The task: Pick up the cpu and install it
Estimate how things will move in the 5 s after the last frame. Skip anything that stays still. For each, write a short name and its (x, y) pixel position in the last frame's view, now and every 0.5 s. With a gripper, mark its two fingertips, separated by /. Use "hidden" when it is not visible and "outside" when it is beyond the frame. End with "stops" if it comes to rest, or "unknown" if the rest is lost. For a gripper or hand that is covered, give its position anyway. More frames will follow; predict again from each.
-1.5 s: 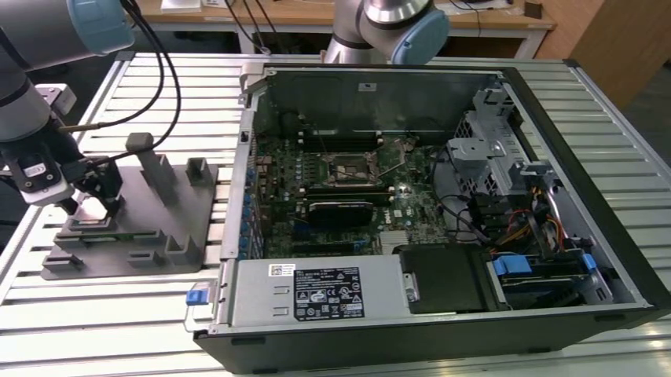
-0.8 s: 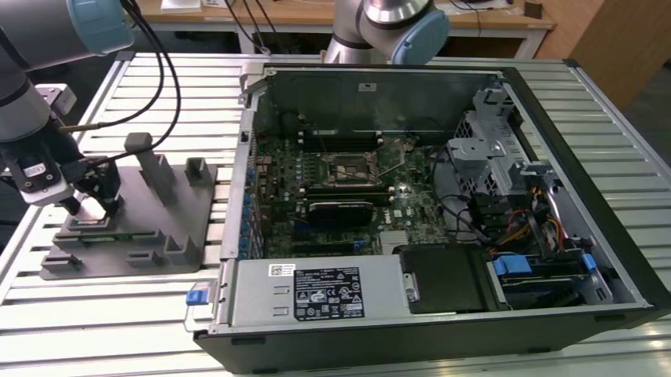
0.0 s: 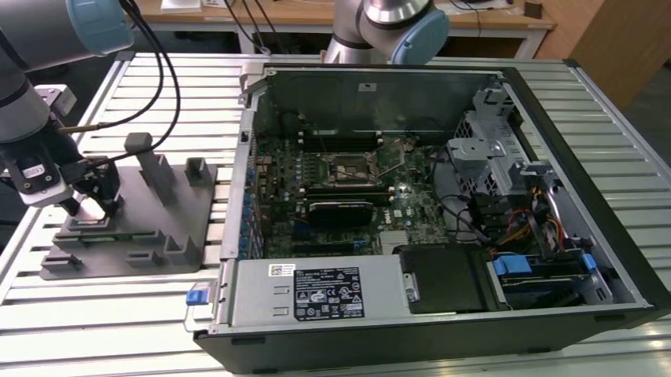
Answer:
silver square CPU: (91, 209) (91, 209) (90, 209) (89, 208) (89, 208) (87, 206) (83, 202) (83, 200) stops
gripper: (118, 215)/(87, 216) (118, 215)/(88, 216) (117, 214)/(88, 215) (116, 213)/(87, 214) (116, 213)/(87, 214) (114, 210)/(85, 212) (112, 208)/(82, 209) (111, 207)/(81, 208) stops

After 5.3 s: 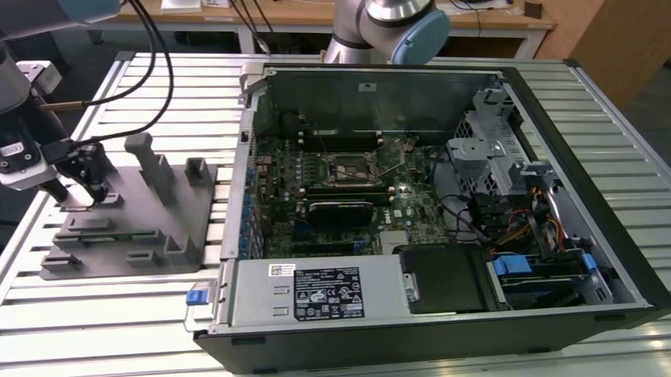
silver square CPU: (79, 196) (77, 194) (75, 192) (73, 190) (72, 187) (70, 185) (68, 183) (66, 181) (63, 178) (60, 175) (57, 172)
gripper: (107, 202)/(77, 203) (106, 201)/(76, 202) (105, 199)/(75, 201) (103, 198)/(73, 199) (102, 196)/(71, 197) (101, 194)/(70, 195) (99, 192)/(68, 193) (97, 189)/(65, 191) (95, 186)/(63, 188) (92, 183)/(60, 184) (90, 180)/(57, 181)

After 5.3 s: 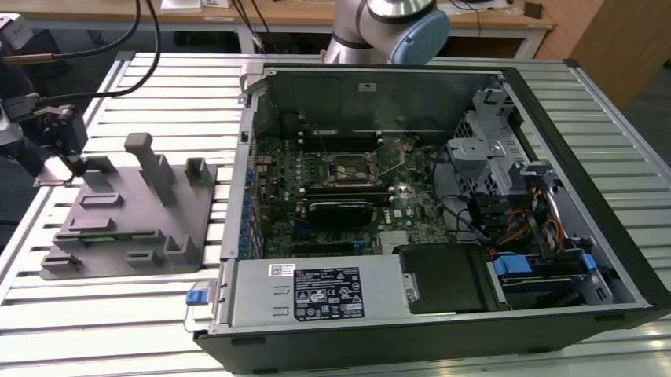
silver square CPU: (55, 171) (52, 167) (49, 163) (44, 159) (40, 155) (37, 152) (34, 148) (29, 142) (26, 138) (22, 134) (19, 129)
gripper: (88, 178)/(55, 179) (86, 175)/(53, 176) (83, 172)/(50, 173) (81, 168)/(47, 169) (78, 164)/(43, 165) (75, 160)/(40, 161) (72, 156)/(36, 157) (69, 152)/(33, 153) (66, 148)/(30, 149) (63, 144)/(27, 144) (61, 139)/(23, 140)

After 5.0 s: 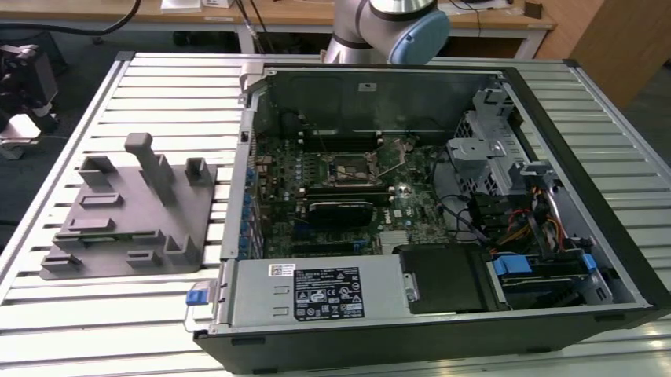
silver square CPU: (19, 129) (16, 124) (13, 118) (10, 113) (6, 109) (4, 105) (2, 101) (1, 96) (0, 92) stops
gripper: (61, 139)/(23, 140) (58, 135)/(20, 136) (55, 130)/(17, 131) (52, 126)/(14, 127) (49, 122)/(10, 123) (47, 118)/(8, 119) (44, 114)/(5, 115) (42, 110)/(2, 111) (39, 107)/outside (37, 104)/outside (36, 102)/outside

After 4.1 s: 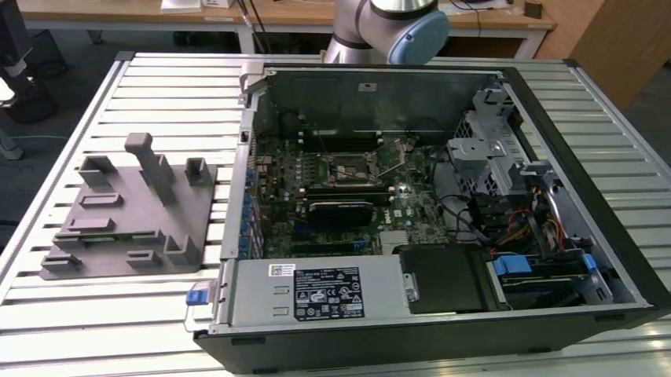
gripper: (39, 106)/outside (37, 103)/outside (35, 101)/outside (34, 99)/outside (32, 96)/outside (28, 92)/outside (25, 88)/outside (21, 83)/outside (16, 76)/outside (12, 70)/outside (6, 63)/outside

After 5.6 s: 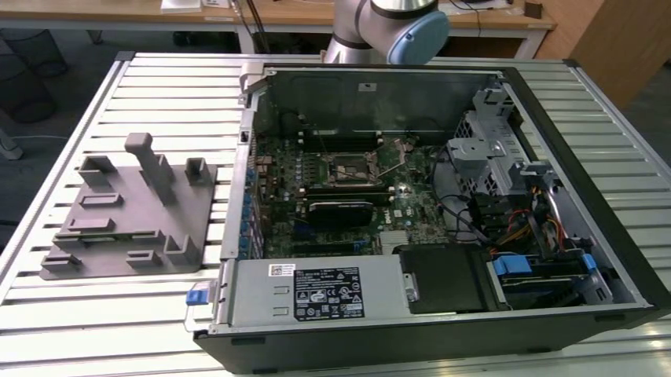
gripper: outside outside outside (4, 50)/outside (9, 50)/outside (14, 50)/outside (18, 50)/outside (23, 50)/outside (27, 50)/outside (34, 50)/outside (38, 50)/outside

